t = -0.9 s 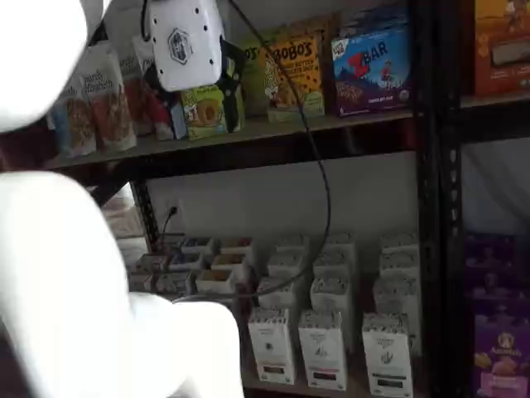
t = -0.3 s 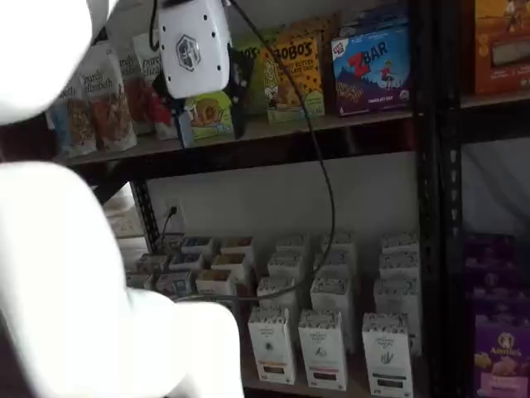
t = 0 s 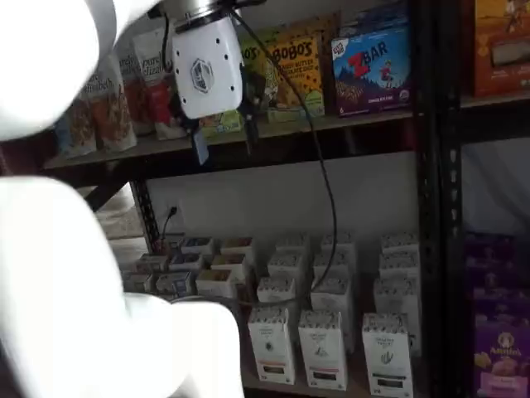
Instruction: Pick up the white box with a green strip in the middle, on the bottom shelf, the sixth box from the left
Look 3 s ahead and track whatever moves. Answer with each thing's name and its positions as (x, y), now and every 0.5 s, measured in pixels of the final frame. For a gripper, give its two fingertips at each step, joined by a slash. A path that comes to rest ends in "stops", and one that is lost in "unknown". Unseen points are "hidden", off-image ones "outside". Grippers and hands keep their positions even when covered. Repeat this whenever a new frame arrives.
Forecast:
gripper: (204, 156)/(250, 148) (230, 204)/(274, 199) (264, 250)/(306, 247) (286, 281)/(326, 279) (297, 303)/(336, 303) (305, 312)/(342, 311) (314, 320)/(350, 319)

